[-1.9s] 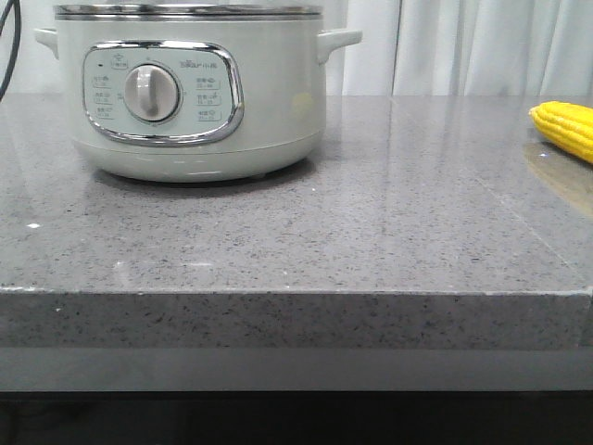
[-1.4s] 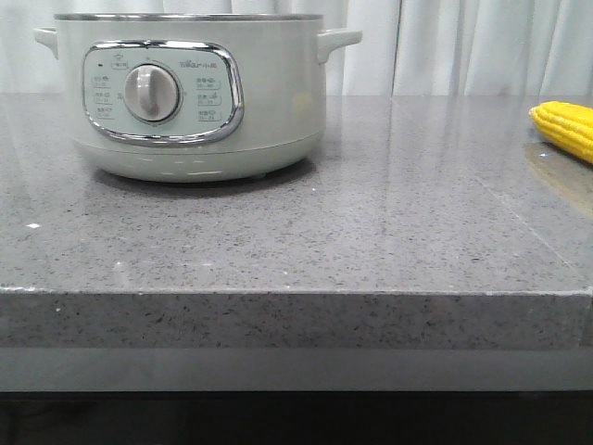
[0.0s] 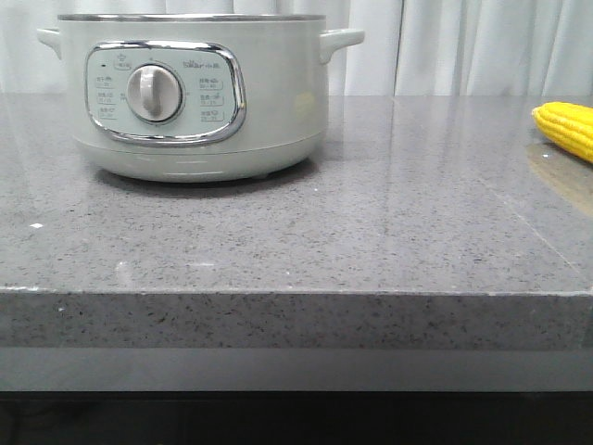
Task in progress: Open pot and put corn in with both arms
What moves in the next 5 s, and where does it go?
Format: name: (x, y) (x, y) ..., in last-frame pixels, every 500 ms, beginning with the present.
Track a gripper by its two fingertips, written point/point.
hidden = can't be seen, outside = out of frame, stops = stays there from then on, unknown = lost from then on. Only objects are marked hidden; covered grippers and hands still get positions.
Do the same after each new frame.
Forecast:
yellow corn cob: (571, 131) (571, 131) (571, 131) (571, 131) (572, 129) (567, 102) (528, 1) hidden (208, 6) hidden hidden
robot's right gripper: outside outside outside (587, 125)/outside (581, 133)/outside (591, 108)/outside outside outside outside (209, 33)/(246, 34) (208, 3)/(256, 6)

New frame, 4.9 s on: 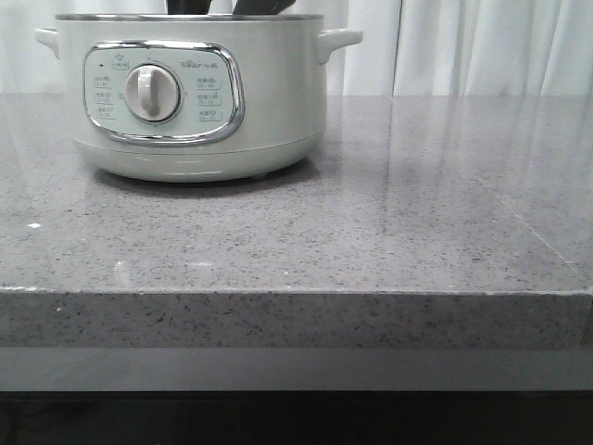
robot's right gripper: (206, 22)/(252, 23) outside outside outside outside stops

